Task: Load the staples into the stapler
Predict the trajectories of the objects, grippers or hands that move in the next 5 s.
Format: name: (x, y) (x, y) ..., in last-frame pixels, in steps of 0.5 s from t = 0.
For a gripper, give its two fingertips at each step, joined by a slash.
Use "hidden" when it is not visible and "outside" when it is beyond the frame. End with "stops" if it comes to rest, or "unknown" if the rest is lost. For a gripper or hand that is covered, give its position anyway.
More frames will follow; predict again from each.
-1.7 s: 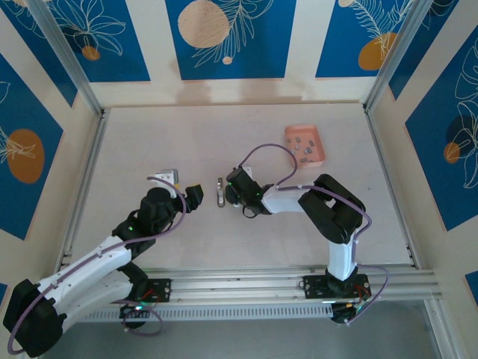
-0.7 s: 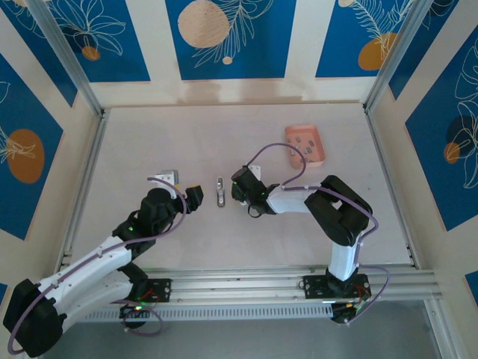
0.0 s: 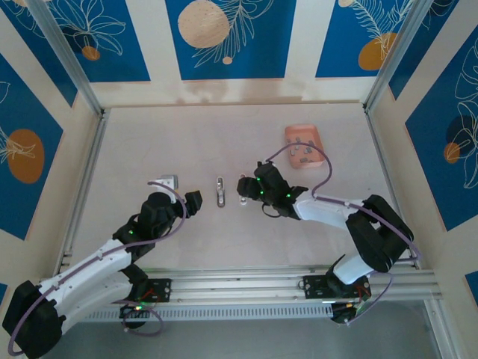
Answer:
pink plastic tray: (305, 146) (305, 146) (305, 146) (305, 146) (305, 146) (305, 146) (305, 146) (304, 149) (302, 155) (300, 162) (297, 170)
robot's left gripper: (177, 191)/(197, 191) (179, 194)/(198, 193) (176, 196)/(194, 195) (165, 200)/(183, 199) (181, 203)/(199, 203) (203, 192)/(220, 194) (201, 191)/(218, 191) (201, 188)/(217, 188) (203, 192)/(219, 191) stops
robot's right gripper: (242, 184)/(256, 187) (243, 181)/(256, 184) (234, 176)/(247, 179) (231, 176)/(243, 178) (246, 168)/(259, 169) (271, 153)/(285, 154) (272, 147)/(286, 147) (283, 148)/(298, 149) (280, 162)/(294, 163) (275, 176)/(289, 176) (263, 201)/(278, 201)

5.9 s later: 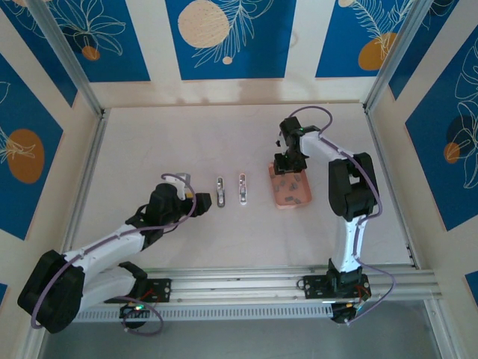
robot's right gripper: (280, 173)/(288, 172) (279, 170)/(286, 169) (279, 171)/(285, 171) (281, 172)/(285, 172) (278, 170)/(286, 170) (281, 172)/(289, 172) (280, 173)/(287, 173) (282, 174)/(286, 173) (275, 178)/(279, 178) (257, 219)/(261, 217) (254, 231)/(260, 228)

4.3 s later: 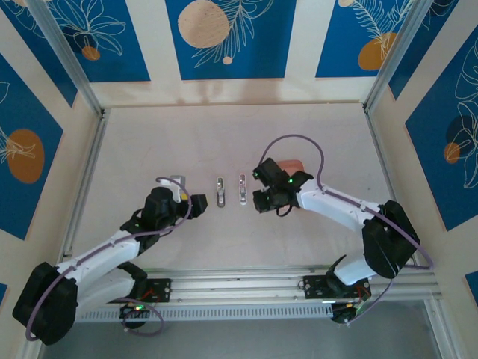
robot's right gripper: (260, 203)/(264, 202) (256, 229)/(260, 228) (250, 225)/(260, 222) (252, 227)/(261, 224) (254, 229)/(261, 226) (256, 228)/(260, 226) (243, 197)/(247, 196) (239, 189)/(243, 188) stops

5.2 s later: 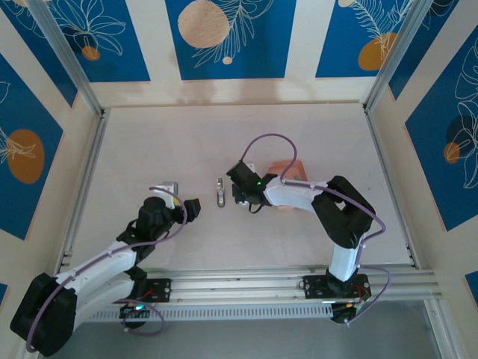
pink stapler: (243, 190) (244, 190) (244, 190) (244, 190) (243, 191) (243, 191) (243, 195) (242, 199) stops
robot's left gripper: (178, 198)/(197, 198) (178, 198)/(197, 199) (178, 198)/(196, 199) (179, 198)/(197, 199) (185, 204)/(202, 204) (183, 202)/(200, 201) (183, 201)/(199, 201) (192, 208)/(201, 206) (217, 205)/(223, 203) (236, 204)/(241, 202) (238, 207)/(244, 206)
robot's right gripper: (241, 192)/(245, 191) (242, 193)/(246, 192) (243, 194)/(247, 193) (241, 188)/(246, 188) (241, 192)/(252, 191) (244, 197)/(250, 196) (243, 206)/(248, 206) (241, 205)/(251, 205) (253, 203)/(262, 205) stops

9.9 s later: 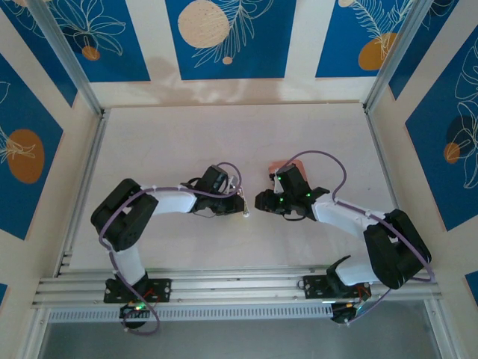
robot's left gripper: (242, 210)/(245, 209) (243, 208)/(245, 207) (233, 204)/(241, 203) (204, 202)/(213, 200) (193, 203)/(202, 200) (193, 204)/(203, 201) (193, 205)/(203, 202) (192, 205)/(201, 203) (211, 192)/(220, 198) (233, 203)/(237, 222) (234, 197)/(238, 213)
robot's right gripper: (257, 203)/(264, 204) (257, 203)/(264, 204) (250, 203)/(258, 203) (244, 204)/(251, 202) (245, 205)/(250, 203) (245, 208)/(250, 206) (246, 208)/(247, 207) (247, 202)/(248, 202) (248, 195)/(249, 195) (241, 198)/(242, 198) (240, 199)/(240, 199)

